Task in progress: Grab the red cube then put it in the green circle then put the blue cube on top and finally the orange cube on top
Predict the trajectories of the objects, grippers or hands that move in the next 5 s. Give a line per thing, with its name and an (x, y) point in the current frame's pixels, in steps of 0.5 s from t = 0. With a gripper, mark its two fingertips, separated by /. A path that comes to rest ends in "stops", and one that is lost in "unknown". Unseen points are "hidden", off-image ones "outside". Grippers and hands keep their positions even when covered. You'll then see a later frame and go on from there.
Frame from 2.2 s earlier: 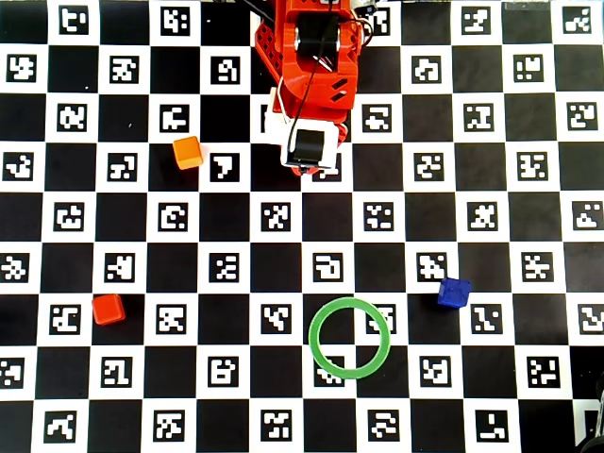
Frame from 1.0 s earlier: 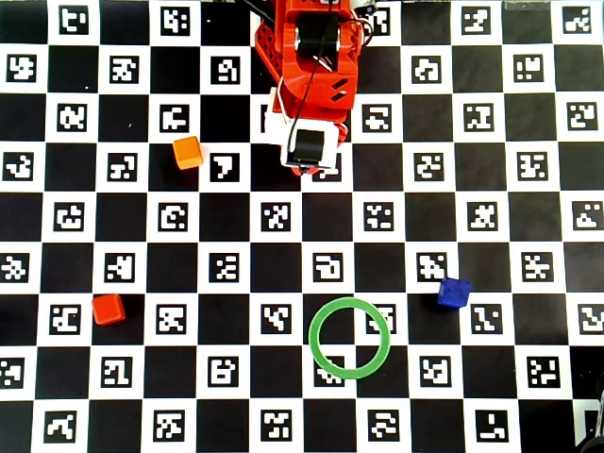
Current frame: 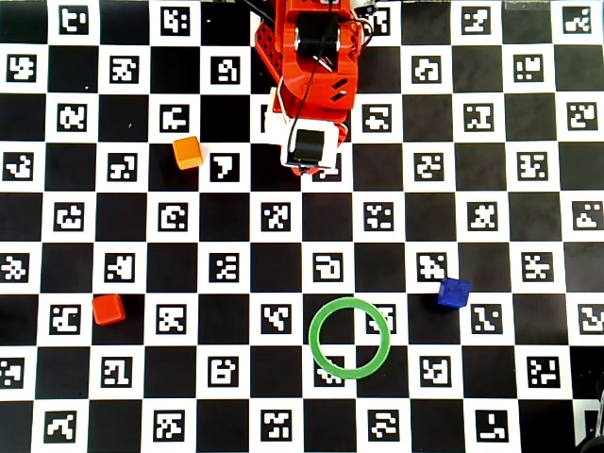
red robot gripper: (308, 171)/(301, 170) (307, 171)/(301, 170) (311, 164)/(304, 162) (295, 175)/(287, 164) (236, 229)/(227, 201) (177, 283)/(168, 237) (140, 321)/(131, 267) (122, 343)/(114, 289) (115, 350)/(110, 295) (112, 347)/(109, 297) (110, 342)/(109, 297)

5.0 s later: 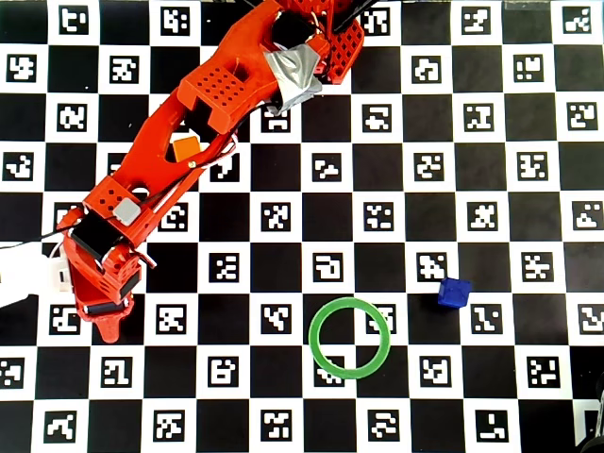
red robot gripper: (110, 342)/(109, 297) (112, 327)/(109, 297) (126, 312)/(123, 286) (194, 290)/(194, 264) (300, 286)/(299, 260) (365, 305)/(363, 279) (365, 337)/(364, 310) (363, 354)/(361, 326) (357, 357)/(354, 327) (355, 358)/(352, 327) (355, 365)/(352, 327)

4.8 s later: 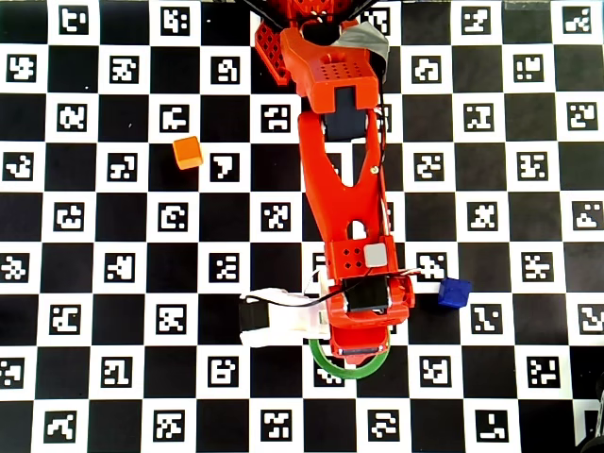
red robot gripper: (355, 359)/(352, 327) (356, 378)/(352, 327) (355, 380)/(352, 325) (376, 361)/(371, 300) (417, 328)/(409, 266) (476, 294)/(468, 238) (478, 304)/(476, 251) (466, 314)/(470, 265) (454, 325)/(463, 278) (457, 330)/(465, 282) (454, 319)/(462, 283)

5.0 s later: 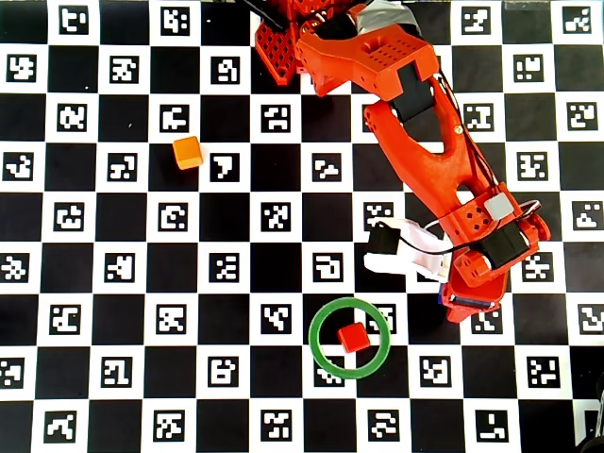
red robot gripper: (454, 320)/(462, 283) (455, 309)/(462, 281) (445, 298)/(451, 271) (409, 299)/(410, 272) (361, 313)/(361, 286) (370, 333)/(368, 306) (378, 348)/(373, 320) (372, 354)/(367, 326) (363, 356)/(359, 326) (363, 357)/(359, 325) (364, 366)/(359, 324)

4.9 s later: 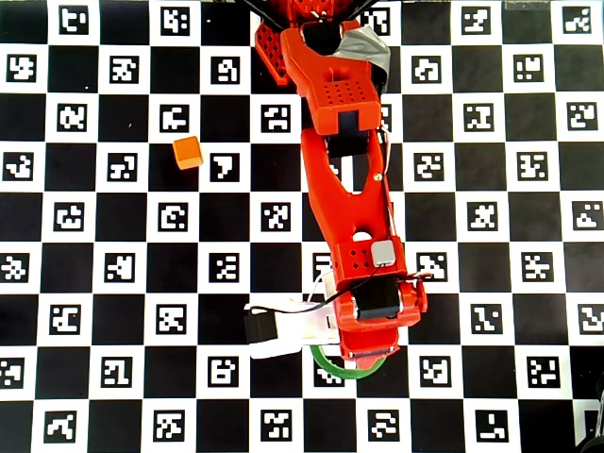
red robot gripper: (364, 363)/(359, 325) (365, 375)/(360, 321) (355, 356)/(350, 296) (278, 281)/(276, 220) (210, 216)/(201, 159) (209, 186)/(193, 133) (208, 185)/(193, 134) (202, 194)/(191, 141) (197, 196)/(187, 143) (217, 196)/(210, 151) (238, 195)/(233, 159)

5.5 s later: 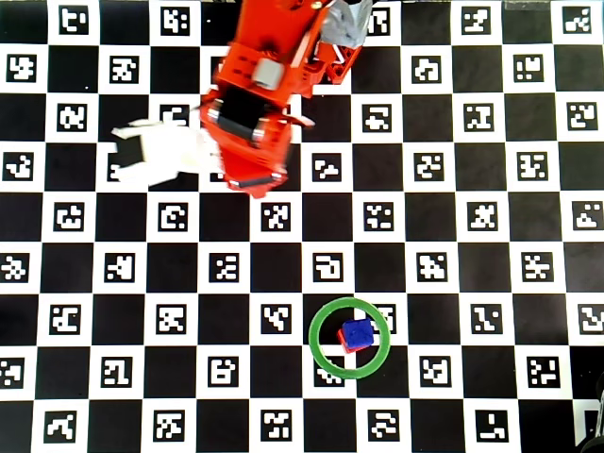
red robot gripper: (258, 194)/(256, 168) (325, 249)/(321, 222) (380, 300)/(374, 272) (382, 336)/(376, 309) (373, 345)/(368, 317) (368, 350)/(363, 321) (367, 353)/(362, 322) (368, 357)/(362, 323) (372, 360)/(365, 320) (382, 362)/(373, 312) (392, 365)/(381, 305)

